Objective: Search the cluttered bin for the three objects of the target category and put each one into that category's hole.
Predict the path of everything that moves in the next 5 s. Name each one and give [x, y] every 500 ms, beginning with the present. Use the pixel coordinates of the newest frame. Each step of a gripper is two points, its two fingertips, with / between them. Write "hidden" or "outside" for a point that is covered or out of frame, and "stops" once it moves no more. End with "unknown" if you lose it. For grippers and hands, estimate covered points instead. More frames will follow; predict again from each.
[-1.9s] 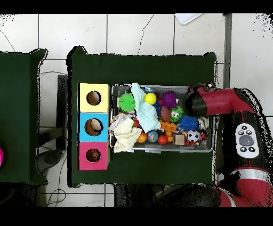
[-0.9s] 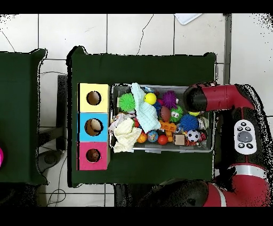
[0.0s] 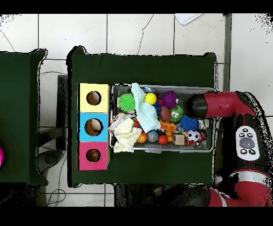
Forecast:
yellow smiley ball: hidden hidden hidden hidden [191, 108] [185, 107] [179, 112] hidden hidden hidden [186, 109]
green spiky ball with eyes: [176, 114] [176, 114] [176, 114] [176, 114] [176, 114] [175, 115] [174, 120] stops
gripper: [203, 102]/[211, 100] [200, 105]/[208, 103] [201, 102]/[209, 101] [200, 99]/[208, 98] [203, 98]/[203, 98] [195, 99]/[195, 99] [180, 101]/[180, 101] [174, 101]/[174, 101] [178, 98]/[178, 98] [187, 95]/[187, 95] [200, 96]/[200, 96]

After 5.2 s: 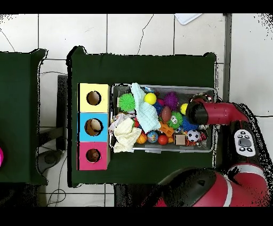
gripper: [203, 97]/[205, 97] [200, 96]/[207, 95] [195, 100]/[203, 101] [184, 105]/[191, 106] [181, 104]/[188, 106] [179, 106]/[186, 106] [180, 116]/[188, 114] [184, 120]/[192, 118] [191, 119]/[199, 116] [197, 117]/[204, 114] [190, 130]/[198, 129]

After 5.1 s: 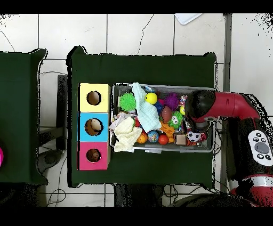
yellow smiley ball: [185, 110] [185, 110] hidden hidden hidden [184, 107] [182, 103] [180, 101] [179, 99] stops
blue spiky ball: hidden hidden hidden hidden hidden hidden [189, 108] [190, 103] [186, 103] [182, 106] [181, 108]
polka-dot cloth: [190, 103] [190, 102] [190, 101] [191, 101] [191, 100] [191, 99] [190, 97] [189, 97] stops
gripper: [190, 133]/[198, 132] [193, 139]/[201, 137] [192, 126]/[199, 124] [189, 127]/[197, 125] [190, 126]/[197, 124] [196, 119]/[196, 119] [201, 102]/[201, 102] [199, 103]/[200, 103] [187, 105]/[194, 106] [174, 118]/[181, 118] [173, 123]/[181, 123]

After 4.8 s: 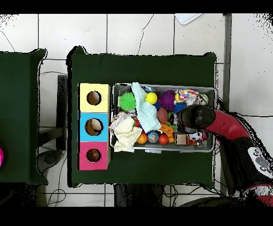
green spiky ball with eyes: [172, 119] [174, 119] [174, 119] [175, 119] stops
gripper: [173, 121]/[180, 121] [175, 125]/[183, 125] [179, 126]/[187, 125] [184, 124]/[192, 123] [185, 125]/[193, 124] [184, 124]/[192, 124] [186, 125]/[193, 124] [191, 123]/[199, 122] [194, 124]/[202, 122] [193, 124]/[200, 122] [191, 125]/[198, 123]

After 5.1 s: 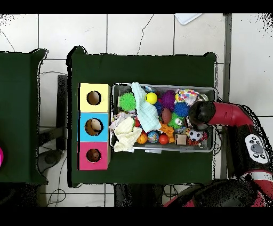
small soccer ball: [195, 135] [195, 135] [197, 139] [200, 142] [204, 142] hidden hidden hidden hidden hidden [204, 142]
gripper: [191, 125]/[198, 123] [190, 125]/[198, 123] [191, 128]/[198, 126] [195, 130]/[203, 128] [193, 133]/[200, 131] [191, 138]/[198, 137] [188, 137]/[195, 136] [188, 136]/[195, 135] [187, 136]/[195, 134] [187, 135]/[194, 132] [189, 135]/[195, 131]

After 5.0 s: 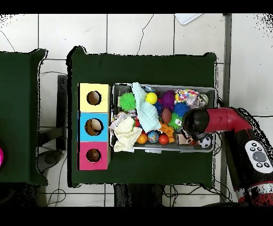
gripper: [189, 135]/[195, 131] [195, 133]/[200, 128] [196, 133]/[200, 127] [195, 133]/[200, 127] [194, 132]/[199, 126] [192, 134]/[197, 130] [192, 134]/[197, 129] [193, 133]/[198, 128] [190, 137]/[196, 132] [185, 142]/[190, 138] [188, 140]/[193, 136]

